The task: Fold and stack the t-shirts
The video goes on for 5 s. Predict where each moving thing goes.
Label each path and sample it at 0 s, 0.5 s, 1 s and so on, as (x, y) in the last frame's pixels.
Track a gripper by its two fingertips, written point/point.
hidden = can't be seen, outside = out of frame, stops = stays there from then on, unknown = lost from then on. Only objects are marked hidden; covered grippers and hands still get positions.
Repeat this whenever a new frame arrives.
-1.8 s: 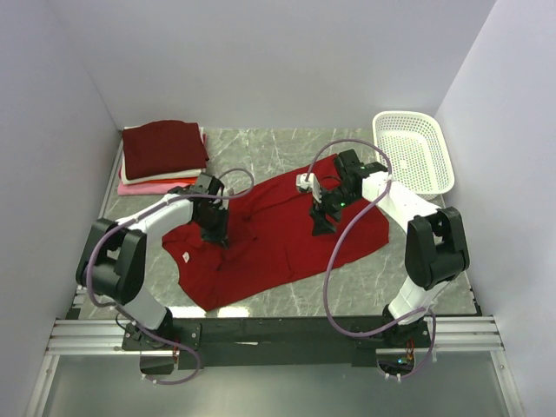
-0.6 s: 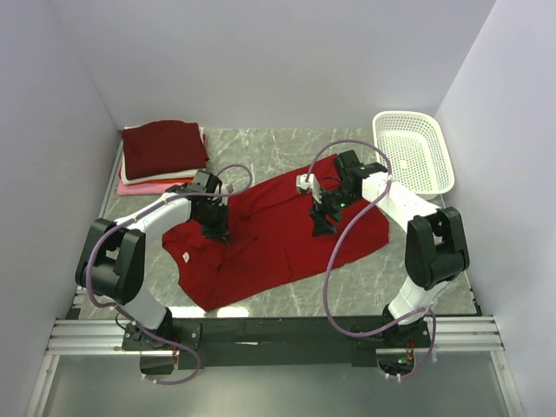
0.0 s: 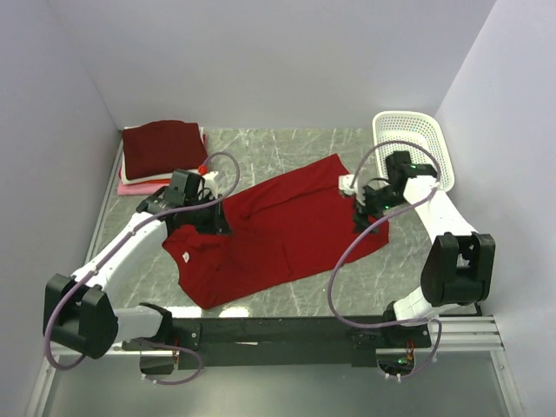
robot's left gripper: (231, 233)/(231, 233) (234, 242)/(234, 242) (235, 241)/(235, 241) (234, 242)/(234, 242) (234, 242)/(234, 242) (234, 242)/(234, 242) (234, 242)/(234, 242) (234, 242)/(234, 242) (232, 240)/(232, 240) (225, 258)/(225, 258) (211, 261)/(211, 261)
robot's right gripper: (351, 232)/(350, 209) (386, 250)/(383, 230) (386, 243)/(384, 230) (356, 225)/(355, 209) (361, 217)/(363, 197) (345, 214)/(342, 195) (343, 220)/(337, 205) (341, 218)/(338, 212) (347, 217)/(347, 217) (369, 214)/(369, 214) (367, 207)/(367, 207)

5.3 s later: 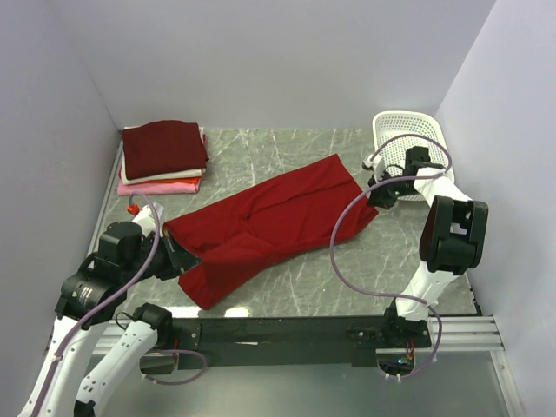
robot's left gripper: (200, 258)/(200, 258) (196, 262)/(196, 262) (201, 254)/(201, 254) (202, 245)/(202, 245) (198, 239)/(198, 239) (199, 229)/(199, 229) (195, 225)/(195, 225) (194, 221)/(194, 221) (199, 227)/(199, 227) (209, 251)/(209, 251) (210, 256)/(210, 256)
robot's right gripper: (368, 203)/(368, 203) (370, 189)/(370, 189) (372, 176)/(372, 176) (367, 178)/(367, 178) (361, 174)/(361, 174) (361, 177)/(361, 177) (363, 177)/(363, 177) (355, 179)/(362, 172) (282, 183)/(284, 165) (248, 212)/(250, 198) (232, 229)/(236, 217)

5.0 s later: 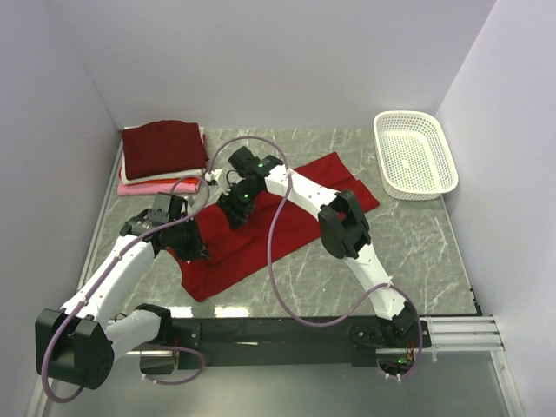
robot's left gripper: (210, 256)/(210, 256) (210, 256)/(210, 256) (210, 255)/(210, 255) (210, 255)/(210, 255) (210, 254)/(210, 254) (207, 251)/(207, 251) (204, 246)/(204, 246) stops
robot's right gripper: (232, 229)/(236, 217) (228, 224)/(232, 217) (228, 229)/(231, 223) (229, 227)/(231, 223) (229, 224)/(229, 224) (233, 215)/(233, 215) (231, 210)/(233, 206) (230, 224)/(233, 220) (230, 224)/(233, 220) (231, 224)/(231, 224) (229, 214)/(229, 214)

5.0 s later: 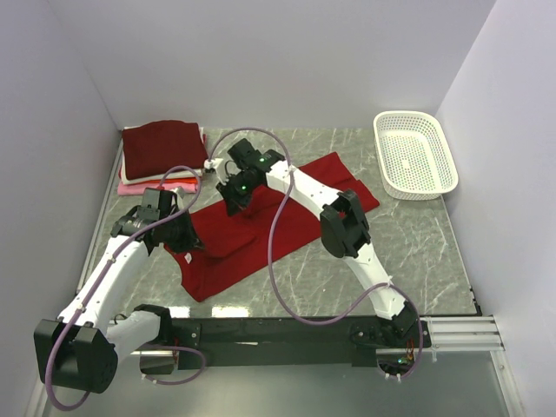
robot's left gripper: (203, 246)/(203, 246) (203, 246)/(203, 246) (203, 246)/(203, 246) (202, 246)/(202, 246) (199, 240)/(199, 240) (195, 218)/(195, 218) (196, 211)/(196, 211) (177, 212)/(190, 205) (154, 207)/(181, 196) (156, 212)/(183, 201) (155, 212)/(183, 201)
robot's right gripper: (229, 215)/(229, 215) (229, 220)/(232, 215) (231, 226)/(233, 222) (232, 224)/(232, 224) (235, 206)/(235, 206) (242, 204)/(242, 204) (246, 204)/(246, 204) (248, 203)/(254, 197) (308, 228)/(310, 207) (326, 243)/(323, 223) (322, 236)/(320, 225)

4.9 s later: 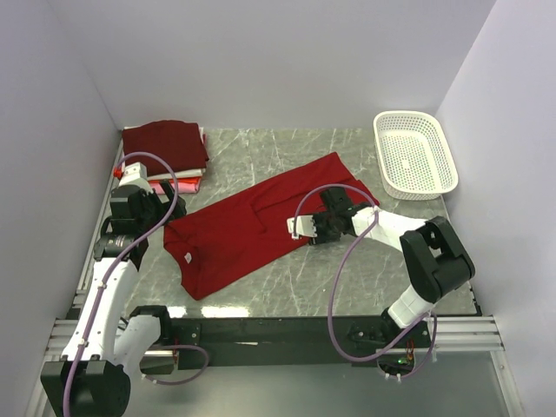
red t-shirt: (268, 225) (268, 225) (282, 244) (284, 247) (284, 247) (284, 246) (303, 230) (319, 211) (322, 206) stops
robot's left gripper: (155, 212)/(183, 201) (155, 211)/(182, 201) (155, 210)/(182, 199) (153, 209)/(181, 198) (151, 207)/(179, 196) (151, 207)/(179, 196) (151, 207)/(179, 196) (195, 211)/(213, 201) (240, 199)/(248, 194) (240, 191)/(240, 191) (219, 161)/(219, 160)
robot's right gripper: (322, 237)/(319, 223) (320, 230)/(320, 230) (331, 278)/(329, 274) (266, 216)/(268, 200) (253, 210)/(262, 203) (255, 215)/(257, 214) (282, 198)/(282, 198) (310, 144)/(321, 142) (319, 170)/(329, 161) (319, 188)/(327, 179) (299, 246)/(303, 231)

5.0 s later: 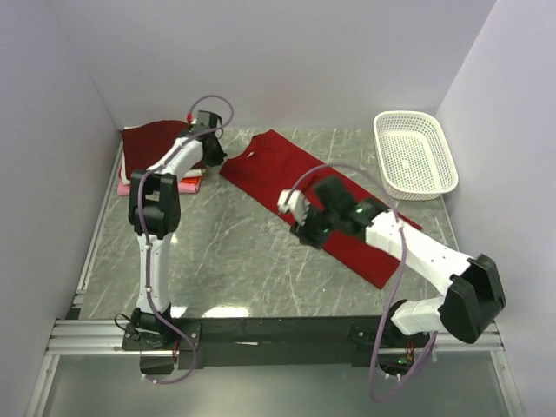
red t-shirt: (320, 205) (320, 205) (320, 205) (308, 203) (297, 201) (294, 202) (294, 202) (294, 202) (294, 202) (300, 212) (307, 222)
robot's left gripper: (220, 163)/(220, 163) (213, 144)/(227, 137) (241, 205)/(253, 198) (248, 190)/(248, 190) (225, 175)/(225, 175) (220, 159)/(234, 155) (191, 180)/(217, 178) (183, 199)/(210, 199) (185, 201)/(211, 201) (202, 203)/(224, 206) (272, 246)/(285, 265)
robot's right gripper: (301, 242)/(304, 228) (306, 251)/(312, 236) (315, 240)/(323, 227) (313, 243)/(320, 230) (304, 253)/(309, 239) (307, 244)/(313, 229) (324, 170)/(338, 160) (311, 164)/(324, 162) (311, 172)/(323, 172) (319, 181)/(319, 181) (335, 220)/(337, 220)

